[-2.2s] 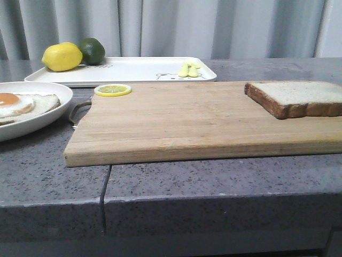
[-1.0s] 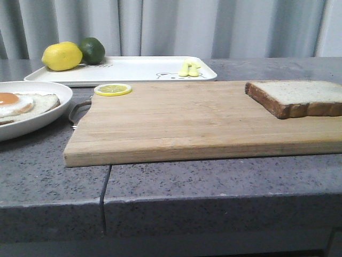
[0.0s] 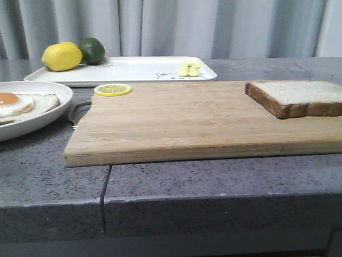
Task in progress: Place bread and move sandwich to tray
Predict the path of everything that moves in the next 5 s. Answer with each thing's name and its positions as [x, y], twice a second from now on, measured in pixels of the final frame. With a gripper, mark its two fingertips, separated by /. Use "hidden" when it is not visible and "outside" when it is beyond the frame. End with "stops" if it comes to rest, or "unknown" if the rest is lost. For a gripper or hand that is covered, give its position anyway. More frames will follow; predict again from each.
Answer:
slice of white bread: [299, 99] [299, 99] [299, 99] [299, 99] [299, 98] [300, 93] [301, 88] [298, 92] [297, 91] [303, 66] hidden

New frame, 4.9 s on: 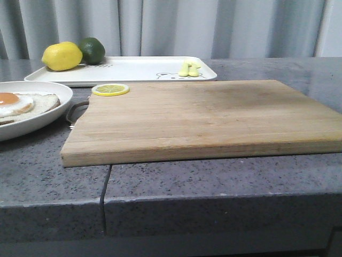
slice of white bread: hidden hidden hidden [25, 48] [20, 73] [17, 86] stops
right gripper: outside outside outside [52, 32]/[57, 43] [44, 55]/[50, 67] [38, 60]/[55, 77] outside outside outside outside outside

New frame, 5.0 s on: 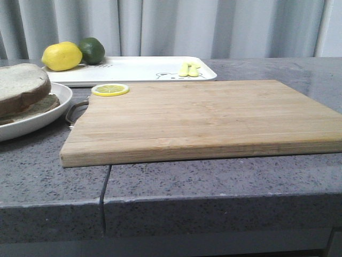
slice of white bread: [16, 88] [20, 94] [20, 94] [20, 94] [20, 94] [21, 94] [23, 94] [26, 95] [30, 88] [36, 43] [60, 15]
white plate with egg toast: [21, 110] [21, 110] [21, 110] [21, 110] [21, 110] [22, 110] [24, 111] [28, 112] [30, 106] [36, 62] [59, 31]

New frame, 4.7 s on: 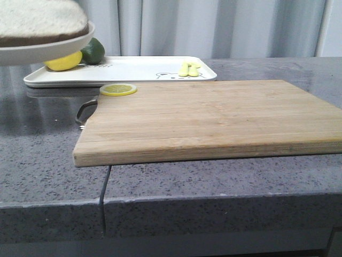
slice of white bread: [38, 21] [75, 10] [112, 3] [136, 20] [139, 41] [138, 51] [138, 54] [138, 54] [138, 56] stops
white plate with egg toast: [38, 41] [73, 25] [106, 15] [129, 33] [132, 53] [130, 63] [129, 65] stops
left gripper: outside outside [65, 19]/[58, 28] [91, 37]/[84, 44] [94, 54]/[89, 61] [93, 62]/[87, 68] [93, 65]/[88, 71] [93, 66]/[88, 72] [96, 65]/[88, 72] [88, 55]/[78, 62] [79, 38]/[67, 44]

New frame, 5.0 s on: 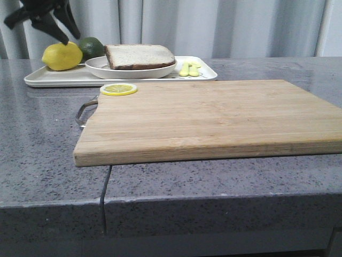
slice of white bread: [139, 57] [143, 57] [147, 57] [145, 57] [144, 57] [142, 58] stops
white plate with egg toast: [130, 67] [134, 67] [138, 67] [137, 67] [135, 68] [134, 68] stops

